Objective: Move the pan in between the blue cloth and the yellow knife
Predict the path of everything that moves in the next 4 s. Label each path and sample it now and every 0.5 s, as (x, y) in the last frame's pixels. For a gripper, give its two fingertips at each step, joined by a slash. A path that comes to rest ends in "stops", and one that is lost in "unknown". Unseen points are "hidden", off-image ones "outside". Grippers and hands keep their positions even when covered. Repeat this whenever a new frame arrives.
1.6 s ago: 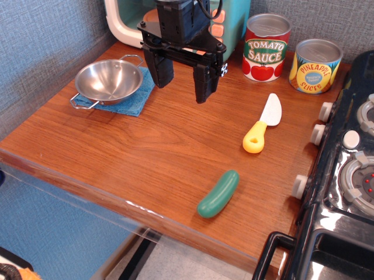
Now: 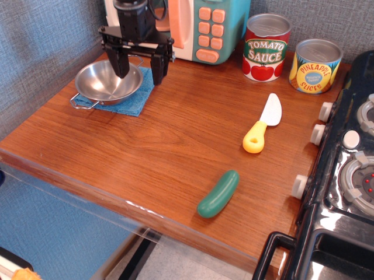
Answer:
silver pan: (109, 82) (110, 82) (112, 81) (109, 78) (134, 68) (189, 63) (200, 84) (195, 91) (199, 95)
black gripper: (122, 76)/(158, 84) (126, 86)/(152, 93) (129, 96)/(147, 102) (127, 79)/(139, 85) (151, 63)/(161, 67) (207, 60)/(216, 65) (218, 85)/(228, 90) (213, 91)/(229, 97) (202, 60)/(238, 66)

